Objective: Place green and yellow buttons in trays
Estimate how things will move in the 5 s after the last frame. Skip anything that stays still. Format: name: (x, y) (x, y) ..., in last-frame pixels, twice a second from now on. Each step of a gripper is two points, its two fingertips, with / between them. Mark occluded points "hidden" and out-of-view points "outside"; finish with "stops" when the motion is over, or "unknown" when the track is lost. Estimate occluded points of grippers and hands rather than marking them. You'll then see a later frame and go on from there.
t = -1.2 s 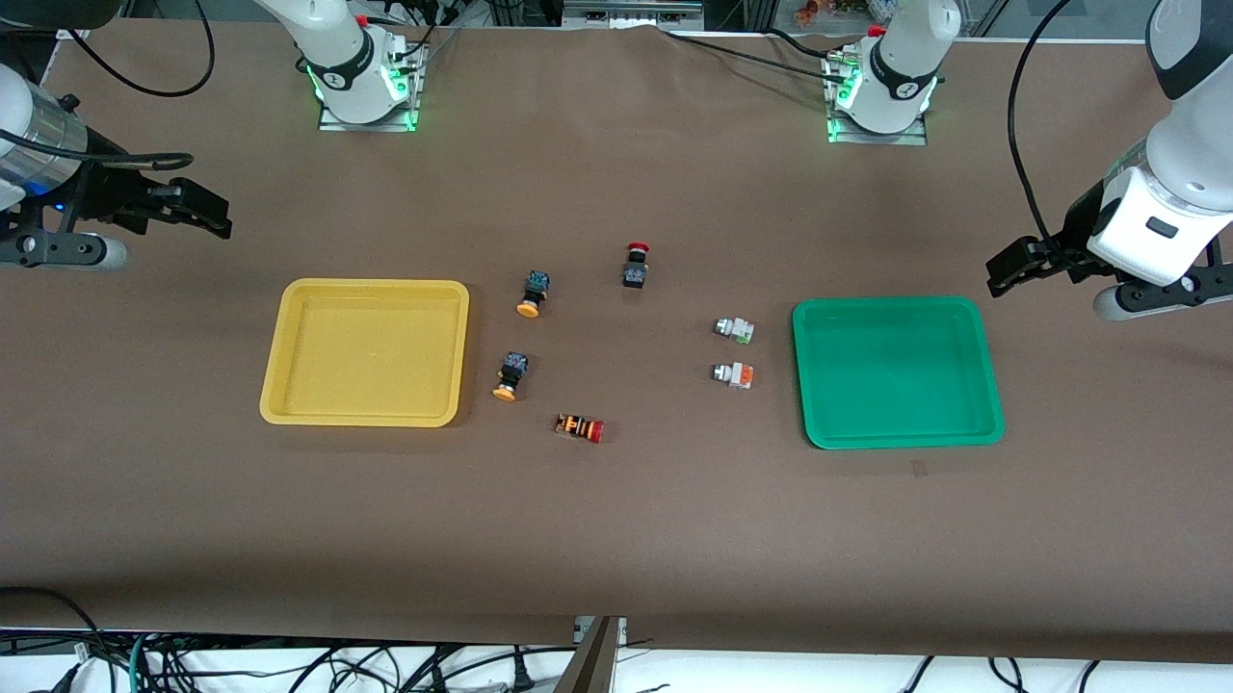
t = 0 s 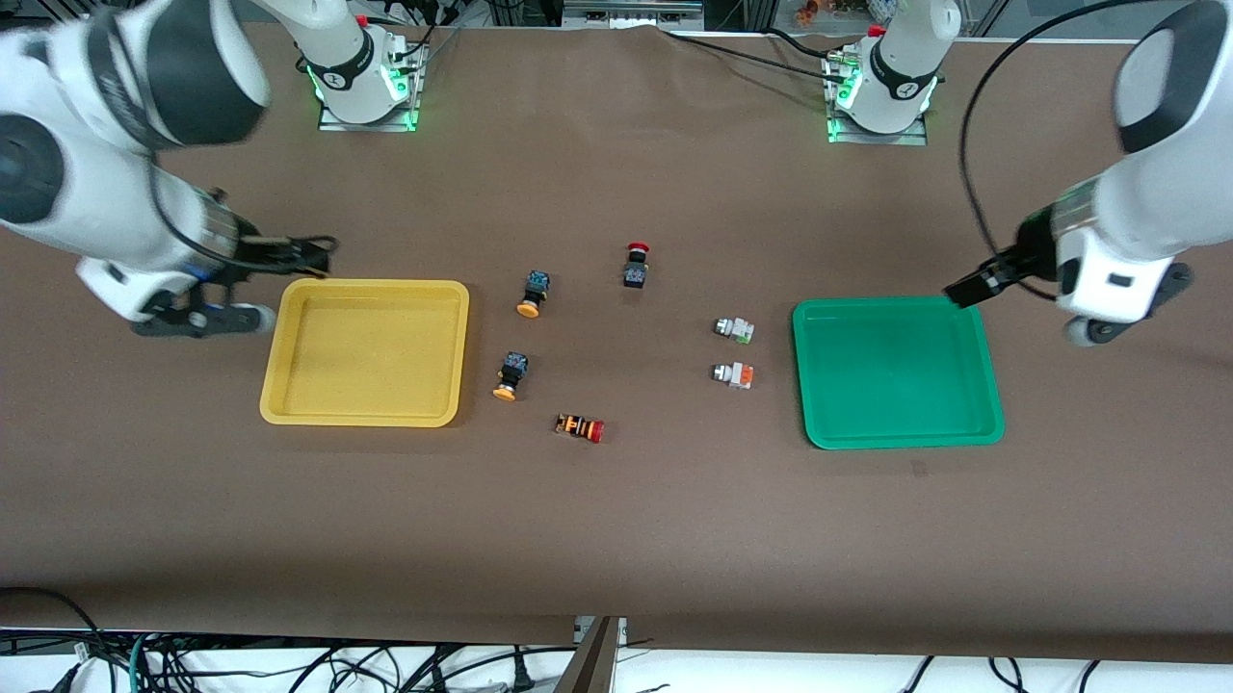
yellow push button with black body: (534, 293) (534, 293) (534, 293) (534, 293) (534, 293) (486, 306) (413, 328) (340, 349) (329, 352) stops
white and green button: (734, 329) (734, 329) (734, 329) (734, 329) (734, 329) (757, 337) (793, 350) (829, 362) hidden hidden hidden
robot's left gripper: (950, 294)/(1004, 257) (830, 348)/(852, 294) (757, 339)/(772, 291) (740, 347)/(753, 301) (725, 334)/(736, 306) (775, 323)/(784, 307) (838, 344)/(854, 332) (822, 366)/(845, 355) (819, 379)/(867, 355) (784, 400)/(816, 359) (729, 405)/(748, 360)
robot's right gripper: (247, 275)/(318, 273) (418, 312)/(476, 323) (493, 298)/(540, 317) (505, 288)/(549, 307) (520, 291)/(552, 304) (473, 318)/(496, 322) (341, 353)/(364, 353) (320, 359)/(360, 359) (434, 360)/(484, 372) (489, 365)/(533, 380) (496, 375)/(517, 382)

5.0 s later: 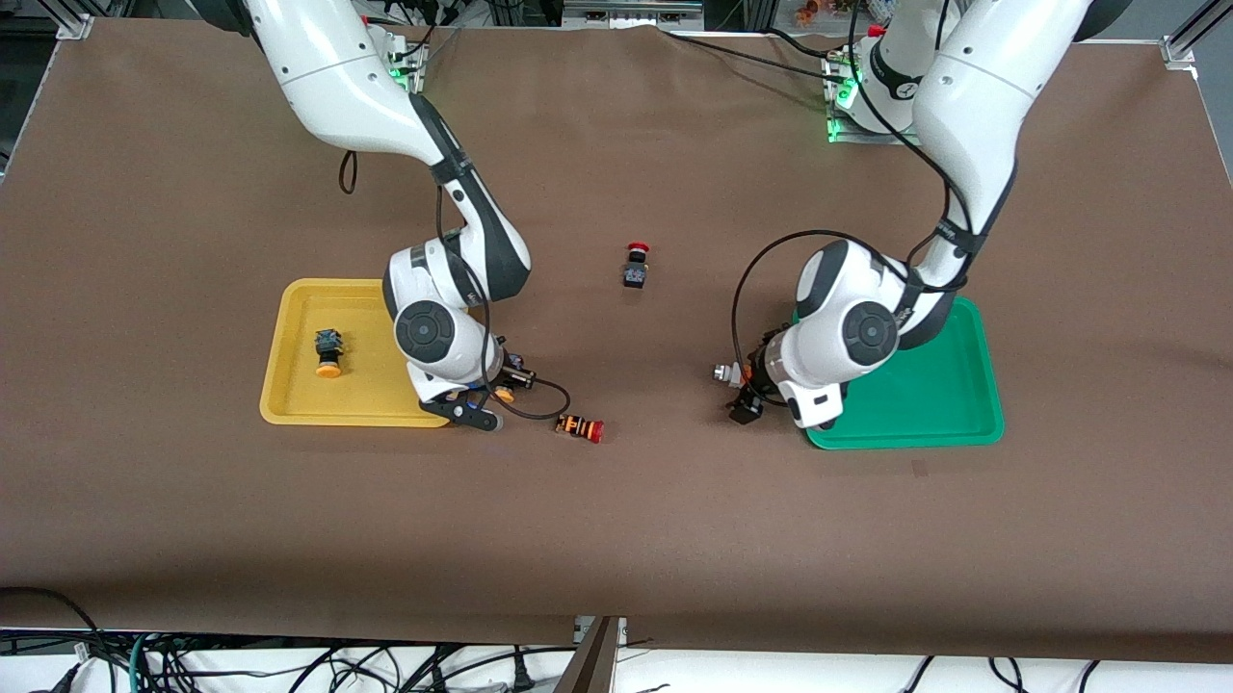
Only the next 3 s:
yellow push button with black body: (511, 375) (406, 363) (399, 351) stops
white and orange button: (732, 373) (732, 373) (749, 373) (853, 363) (873, 360) stops
robot's left gripper: (731, 407)/(751, 362) (725, 383)/(741, 344) (740, 383)/(749, 362) (845, 373)/(861, 354) (862, 363)/(885, 350) (910, 376)/(962, 356) (1013, 321)/(1081, 308)
robot's right gripper: (497, 375)/(519, 382) (388, 370)/(412, 370) (364, 358)/(405, 357) (282, 354)/(344, 354) (205, 291)/(280, 282) (122, 219)/(207, 213) (137, 231)/(219, 225)

